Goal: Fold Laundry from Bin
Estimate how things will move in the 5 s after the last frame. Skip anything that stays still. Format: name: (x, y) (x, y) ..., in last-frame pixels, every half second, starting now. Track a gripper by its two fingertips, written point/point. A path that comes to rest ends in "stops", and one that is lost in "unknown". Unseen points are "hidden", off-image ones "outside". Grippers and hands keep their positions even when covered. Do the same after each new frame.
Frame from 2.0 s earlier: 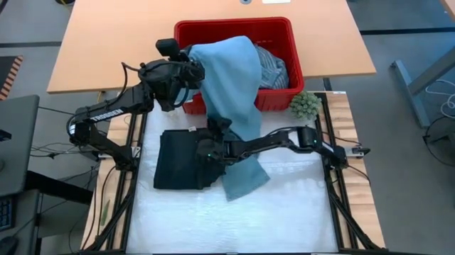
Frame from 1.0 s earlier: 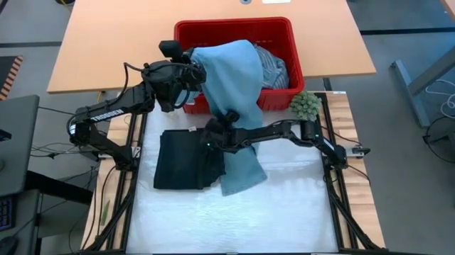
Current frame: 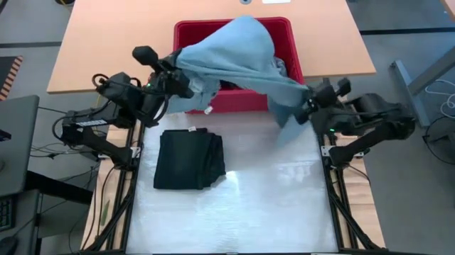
light blue jeans: (237, 70) (237, 117) (231, 125) (227, 123) (227, 119) (228, 113) (226, 111) (223, 110) (220, 108) (218, 110) (217, 110)
robot's left gripper: (179, 47)/(180, 48) (191, 65)/(191, 66) (195, 69)/(196, 70) (189, 67)/(190, 68) (189, 65)/(190, 65) (186, 57)/(187, 58) (181, 47)/(181, 48) stops
robot's right gripper: (305, 87)/(306, 87) (291, 139)/(294, 135) (265, 139)/(270, 133) (251, 148)/(252, 141) (252, 142)/(253, 136) (271, 118)/(271, 118) (268, 139)/(268, 138) (268, 168)/(268, 158) (273, 164)/(275, 154) (264, 139)/(271, 134) (259, 144)/(263, 140)

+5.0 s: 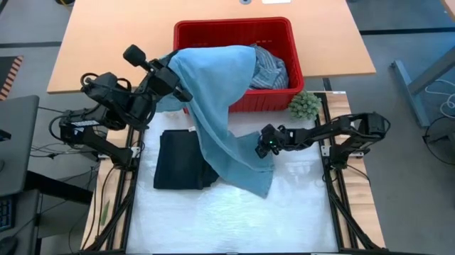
light blue jeans: (217, 110) (216, 110) (216, 110) (214, 110) (212, 108) (210, 109) (209, 114) (209, 115) (208, 112) (206, 107) (202, 110)
robot's left gripper: (177, 48)/(178, 49) (176, 48)/(177, 49) (177, 48)/(178, 49) (175, 47)/(176, 47) (169, 46)/(170, 47) (166, 51)/(168, 51) (167, 54)/(168, 55) (168, 55)/(169, 56) (148, 40)/(149, 41) (149, 47)/(150, 48) (150, 47)/(151, 48)
robot's right gripper: (259, 144)/(263, 140) (270, 137)/(271, 137) (274, 154)/(274, 154) (275, 156)/(284, 149) (261, 119)/(263, 109) (232, 107)/(232, 95) (211, 103)/(210, 92) (206, 115)/(199, 104) (217, 113)/(216, 112) (222, 104)/(220, 101) (213, 108)/(210, 97)

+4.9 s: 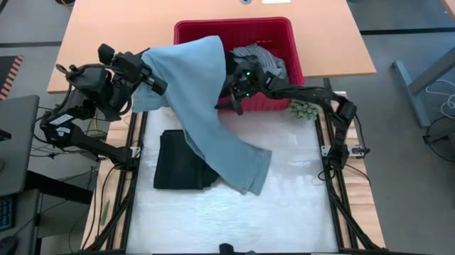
light blue jeans: (203, 110) (200, 110) (201, 110) (206, 107) (221, 121) (243, 113) (258, 115) (253, 115) (256, 116) (258, 117) (264, 113)
robot's left gripper: (150, 47)/(151, 48) (152, 48)/(153, 49) (152, 48)/(153, 49) (142, 52)/(143, 53) (168, 71)/(174, 77) (179, 90)/(186, 103) (208, 113)/(216, 125) (212, 115)/(219, 126) (232, 122)/(238, 133) (238, 110)/(246, 122) (218, 94)/(231, 103)
robot's right gripper: (215, 108)/(213, 98) (200, 108)/(194, 96) (207, 120)/(202, 118) (226, 107)/(225, 106) (247, 129)/(246, 129) (259, 101)/(259, 100) (264, 99)/(264, 99) (271, 99)/(270, 98) (274, 94)/(273, 93) (273, 92)/(272, 91) (278, 92)/(277, 92)

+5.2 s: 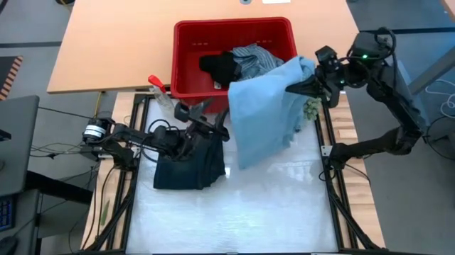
light blue jeans: (267, 111) (270, 117) (273, 122) (275, 125) (274, 123) (274, 122) (270, 124) (280, 136) (277, 139) (274, 139) (272, 138)
robot's left gripper: (214, 99)/(228, 107) (218, 108)/(229, 118) (242, 120)/(248, 131) (262, 117)/(270, 127) (259, 100)/(270, 108) (239, 104)/(247, 112) (235, 98)/(242, 105) (232, 121)/(234, 130) (245, 135)/(247, 149) (252, 124)/(255, 139) (250, 122)/(255, 136)
robot's right gripper: (285, 89)/(284, 88) (284, 93)/(283, 92) (288, 106)/(288, 105) (283, 104)/(282, 103) (284, 109)/(283, 109) (289, 100)/(288, 99) (279, 112)/(278, 111) (299, 135)/(298, 134) (293, 135)/(292, 133) (286, 135)/(285, 134) (287, 134)/(286, 133)

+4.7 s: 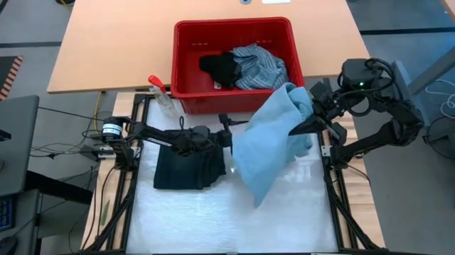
light blue jeans: (273, 139) (271, 138) (268, 135) (264, 131) (261, 127) (242, 128) (236, 124) (230, 119) (228, 118) (223, 116) (233, 113)
robot's left gripper: (249, 123)/(253, 137) (245, 115)/(252, 127) (246, 122)/(247, 124) (235, 114)/(235, 114) (216, 101)/(216, 101) (200, 87)/(200, 87) (190, 70)/(190, 70) (188, 72)/(189, 72) (188, 68)/(188, 68) (188, 63)/(188, 63) (196, 75)/(196, 76)
robot's right gripper: (288, 134)/(287, 133) (287, 134)/(286, 133) (289, 134)/(288, 133) (286, 126)/(284, 123) (299, 132)/(300, 127) (299, 123)/(299, 118) (262, 144)/(261, 139) (259, 121)/(259, 121) (225, 128)/(225, 128) (199, 133)/(199, 132) (240, 105)/(239, 104)

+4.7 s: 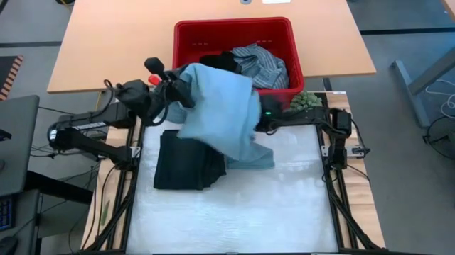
light blue jeans: (220, 115) (241, 112) (262, 109) (277, 102) (280, 103) (276, 105) (272, 103) (262, 103) (265, 105) (269, 104) (268, 108)
robot's left gripper: (189, 63)/(189, 63) (200, 85)/(201, 87) (206, 101)/(208, 111) (204, 89)/(209, 98) (206, 98)/(213, 107) (233, 105)/(238, 115) (234, 100)/(239, 109) (229, 92)/(236, 101) (230, 86)/(231, 87) (212, 76)/(212, 76) (210, 77)/(211, 78)
robot's right gripper: (214, 129)/(214, 129) (256, 102)/(255, 102) (268, 79)/(268, 79) (277, 59)/(276, 59) (270, 50)/(269, 50) (260, 53)/(259, 53) (256, 52)/(256, 52) (252, 52)/(252, 52) (253, 58)/(251, 58) (272, 70)/(269, 70) (267, 83)/(265, 83)

